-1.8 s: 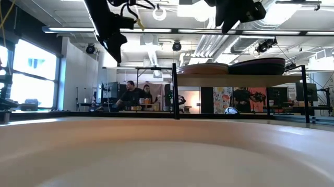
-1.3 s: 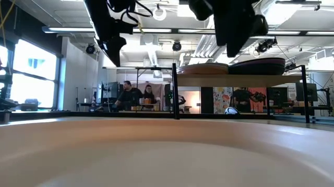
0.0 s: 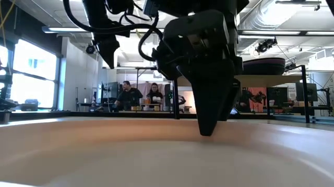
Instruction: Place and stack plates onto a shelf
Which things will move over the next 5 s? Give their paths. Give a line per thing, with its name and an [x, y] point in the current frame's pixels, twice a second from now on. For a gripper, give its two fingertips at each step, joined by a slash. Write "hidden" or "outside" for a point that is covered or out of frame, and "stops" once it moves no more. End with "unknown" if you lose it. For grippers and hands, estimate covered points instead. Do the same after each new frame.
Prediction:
peach plate: [164, 159] [184, 132] [203, 106] [210, 78] [198, 48] [197, 51] [198, 50] [197, 47] [199, 55] [201, 62] [201, 63]
robot's right gripper: [211, 141]/[217, 143] [221, 137]/[221, 137] [216, 107]/[216, 107] [213, 71]/[213, 71] [215, 52]/[215, 52] [216, 54]/[216, 54] [219, 55]/[219, 55] [220, 44]/[220, 44] [222, 57]/[222, 57] [220, 63]/[220, 63] [218, 63]/[219, 63]

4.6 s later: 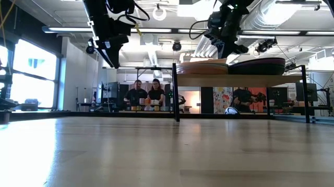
robot's left gripper: [114, 67]/[117, 68] [114, 67]/[117, 68] [114, 67]/[117, 68] [114, 67]/[117, 68] [114, 67]/[118, 68] [114, 67]/[118, 68] [104, 63]/[108, 63] [95, 49]/[97, 45] [85, 56]/[86, 52] [83, 51]/[81, 45] [82, 51]/[80, 45]
robot's right gripper: [220, 63]/[220, 63] [218, 63]/[219, 63] [215, 57]/[219, 59] [217, 51]/[221, 53] [222, 68]/[226, 69] [212, 56]/[215, 57] [208, 25]/[210, 28] [210, 11]/[211, 16] [214, 38]/[216, 43] [209, 57]/[212, 61] [209, 62]/[213, 66]

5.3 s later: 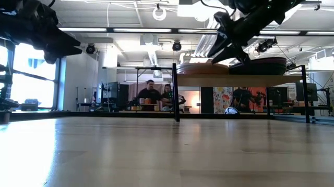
robot's right gripper: [208, 59]/[211, 63] [216, 34]/[217, 39] [241, 39]/[241, 44] [258, 44]/[256, 49] [261, 54]/[259, 59] stops

